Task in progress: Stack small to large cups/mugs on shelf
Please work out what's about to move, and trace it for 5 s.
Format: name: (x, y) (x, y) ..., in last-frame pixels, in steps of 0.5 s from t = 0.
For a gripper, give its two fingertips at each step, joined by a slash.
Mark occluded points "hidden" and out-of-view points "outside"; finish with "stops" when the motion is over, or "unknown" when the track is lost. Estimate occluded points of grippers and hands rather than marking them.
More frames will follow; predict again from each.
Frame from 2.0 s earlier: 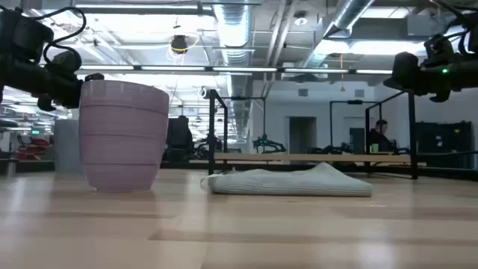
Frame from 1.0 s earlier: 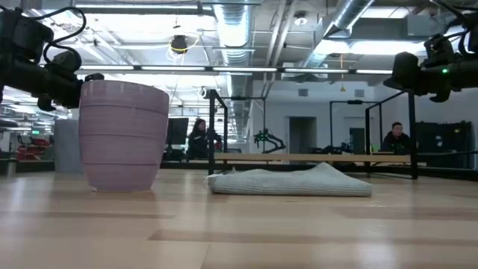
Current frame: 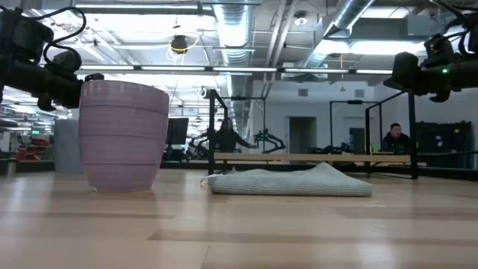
robot's left gripper: (105, 106)/(105, 106) (105, 106)/(105, 106) (105, 106)/(105, 106) (105, 106)/(105, 106) (105, 106)/(105, 106) (105, 106)/(105, 106) (105, 106)/(105, 106) (105, 106)/(105, 106) (104, 106)/(104, 106) (104, 106)/(104, 106) (114, 91)/(114, 91)

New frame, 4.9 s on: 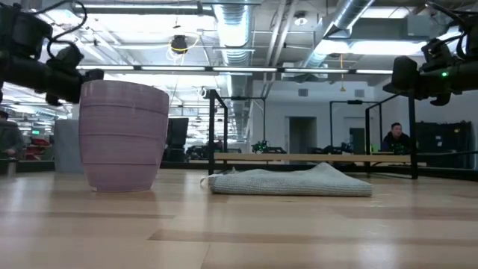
robot's left gripper: (111, 98)/(111, 98) (125, 76)/(125, 76) (127, 53)/(127, 53) (135, 39)/(135, 39) (137, 39)/(137, 39) (130, 48)/(130, 48) (128, 55)/(128, 55) (127, 62)/(127, 62) (126, 64)/(126, 64) (127, 65)/(126, 62) (126, 68)/(126, 60)

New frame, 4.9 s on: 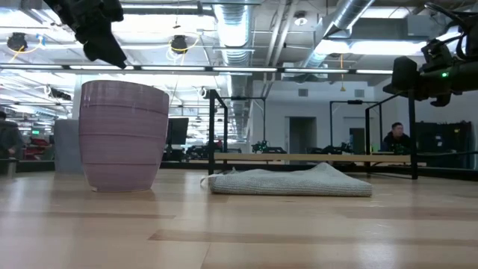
robot's left gripper: (126, 68)/(125, 60) (126, 68)/(125, 60) (126, 68)/(124, 61) (112, 65)/(101, 55) (91, 75)/(73, 69) (88, 77)/(73, 71) (74, 91)/(52, 87) (69, 106)/(49, 101) (44, 123)/(27, 119) (57, 116)/(41, 111) (68, 119)/(53, 116)

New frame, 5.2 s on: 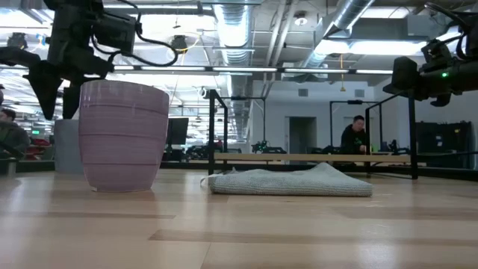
grey mug: (78, 146) (77, 146) (75, 146) (72, 146) (70, 146) (67, 146) (82, 146) (85, 146) (90, 144) (122, 115) (171, 67)
robot's left gripper: (62, 122)/(47, 119) (61, 125)/(49, 123) (55, 130)/(48, 128) (51, 132)/(47, 131) (52, 132)/(50, 132) (61, 134)/(60, 134) (79, 134)/(79, 134) (85, 135)/(84, 135) (91, 134)/(91, 134) (128, 107)/(128, 107) (176, 43)/(176, 43)

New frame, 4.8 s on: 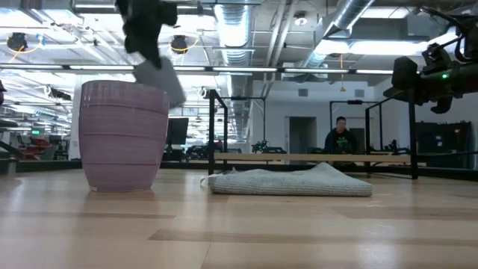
grey mug: (158, 84) (189, 40) (225, 40) (253, 59) (258, 65) (258, 67) (262, 97) (251, 114) (249, 116) (246, 120) (246, 126)
robot's left gripper: (160, 69)/(160, 69) (190, 15)/(190, 15) (228, 20)/(228, 20) (258, 44)/(258, 44) (267, 49)/(267, 49) (268, 49)/(269, 49) (278, 80)/(278, 80) (264, 99)/(264, 99) (263, 99)/(263, 99) (260, 101)/(261, 101) (261, 114)/(261, 114)

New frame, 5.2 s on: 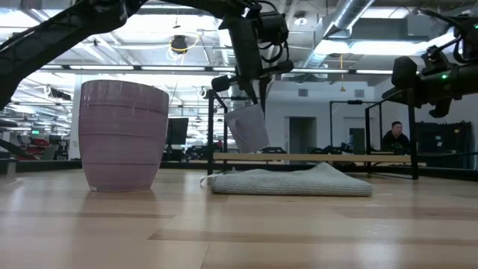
grey mug: (246, 129) (250, 129) (255, 129) (256, 129) (257, 129) (257, 129) (255, 129) (254, 130) (249, 129) (243, 128) (237, 127)
robot's left gripper: (262, 115)/(262, 115) (265, 115)/(266, 115) (269, 114)/(272, 114) (269, 115)/(271, 114) (270, 114)/(273, 113) (270, 114)/(272, 113) (266, 115)/(268, 114) (267, 114)/(271, 113) (265, 114)/(265, 114) (264, 114)/(264, 114) (250, 111)/(250, 111)

